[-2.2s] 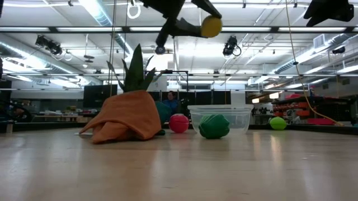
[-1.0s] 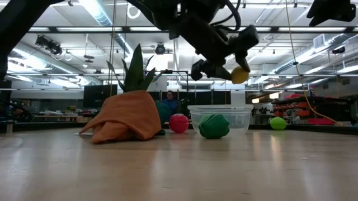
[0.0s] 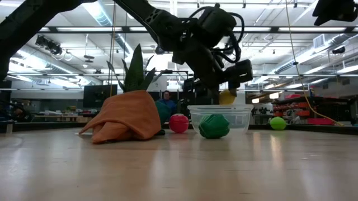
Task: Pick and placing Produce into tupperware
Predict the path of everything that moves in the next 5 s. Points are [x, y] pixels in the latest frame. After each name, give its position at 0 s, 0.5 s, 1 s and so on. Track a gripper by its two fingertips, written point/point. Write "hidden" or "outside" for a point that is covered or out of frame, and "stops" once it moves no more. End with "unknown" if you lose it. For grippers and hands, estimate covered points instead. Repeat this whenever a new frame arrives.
yellow lemon: [227, 98] [225, 106] [225, 107] [225, 107] [227, 109] [231, 114] [237, 122] stops
robot's left gripper: [221, 99]/[235, 96] [219, 107]/[234, 104] [219, 109]/[234, 106] [219, 110]/[234, 107] [219, 110]/[235, 107] [220, 111]/[235, 107] [224, 102]/[238, 98] [221, 68]/[234, 62] [175, 37]/[186, 30] [133, 28]/[141, 22] [115, 42]/[123, 39]
robot's right gripper: [316, 17]/[316, 23] [316, 17]/[316, 23] [316, 17]/[316, 23] [316, 17]/[316, 23] [316, 17]/[316, 23] [316, 17]/[316, 23] [316, 17]/[316, 23] [316, 17]/[316, 23] [313, 18]/[313, 23] [309, 16]/[309, 22] [311, 28]/[311, 33]

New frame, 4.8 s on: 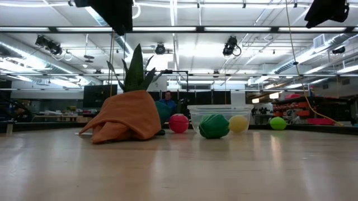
robot's left gripper: [122, 35]/[129, 32] [112, 46]/[120, 43] [111, 46]/[118, 44] [110, 45]/[116, 44] [117, 30]/[121, 27] [113, 14]/[114, 13] [100, 5]/[101, 1] [103, 13]/[103, 11] [109, 29]/[109, 26] stops
robot's right gripper: [307, 21]/[307, 26] [344, 38]/[344, 45] outside outside outside outside outside outside outside outside outside

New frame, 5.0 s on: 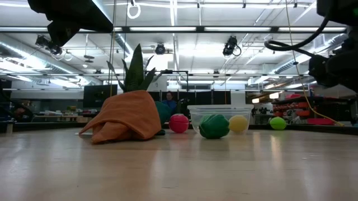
dark green cucumber: hidden hidden hidden hidden hidden hidden [235, 94] [224, 107] [226, 116] [224, 124] hidden
robot's left gripper: [109, 28]/[109, 27] [109, 29]/[109, 27] [110, 29]/[110, 27] [115, 33]/[115, 32] stops
robot's right gripper: outside outside outside outside [289, 101]/[296, 106] [238, 88]/[243, 92] [229, 89]/[233, 93] [218, 106]/[223, 107] [226, 114]/[231, 115] [227, 120]/[233, 121] [225, 105]/[231, 106]

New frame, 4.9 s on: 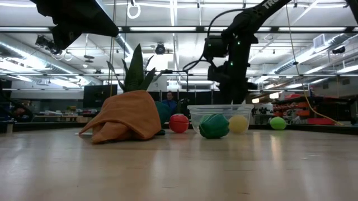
robot's left gripper: [115, 33]/[115, 31] [115, 33]/[115, 31] [115, 32]/[115, 31] [115, 33]/[115, 31] [115, 33]/[116, 31] [123, 39]/[124, 38] stops
robot's right gripper: [226, 111]/[232, 111] [235, 80]/[242, 82] [267, 67]/[273, 68] [253, 79]/[260, 79] [238, 96]/[244, 96] [246, 97]/[251, 96] [256, 101]/[264, 100] [270, 112]/[278, 110] [264, 115]/[279, 112] [267, 121]/[284, 117] [267, 121]/[285, 116]

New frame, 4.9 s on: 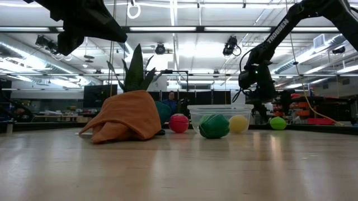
light green pear: [278, 123] [278, 123] [279, 123] [279, 123] [278, 123] [272, 112] [271, 94] [261, 83] [241, 81] [224, 87] [225, 108]
robot's left gripper: [124, 39]/[124, 37] [124, 39]/[124, 38] [123, 38]/[124, 37] [122, 37]/[123, 36] [122, 38]/[123, 35] [122, 38]/[122, 36] [122, 38]/[122, 37] [120, 38]/[120, 37] [119, 39]/[119, 37] stops
robot's right gripper: [267, 121]/[285, 116] [265, 121]/[284, 116] [274, 130]/[293, 124] [269, 129]/[288, 125] [273, 128]/[284, 126] [265, 117]/[277, 116] [265, 97]/[277, 97] [255, 85]/[267, 87] [228, 78]/[240, 83] [214, 87]/[225, 92] [215, 110]/[227, 113]

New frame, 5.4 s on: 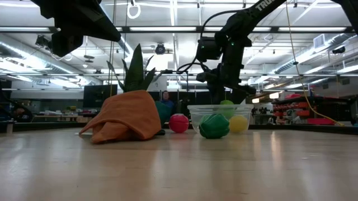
light green pear: [225, 111] [216, 121] [213, 122] [213, 122] [213, 122] [213, 122] [213, 122] [213, 122] hidden hidden [213, 122]
green bell pepper: [214, 126] [214, 126] [214, 126] [214, 126] [214, 126] [214, 126] [214, 126] [214, 126] [214, 126] [215, 126] [214, 118]
robot's right gripper: [215, 112]/[227, 115] [214, 109]/[227, 112] [212, 80]/[223, 88] [247, 40]/[245, 54] [268, 66]/[253, 68] [249, 89]/[229, 88] [236, 105]/[214, 102] [231, 113]/[211, 111] [225, 128]/[206, 125] [223, 132]/[208, 129] [221, 130]/[210, 127]

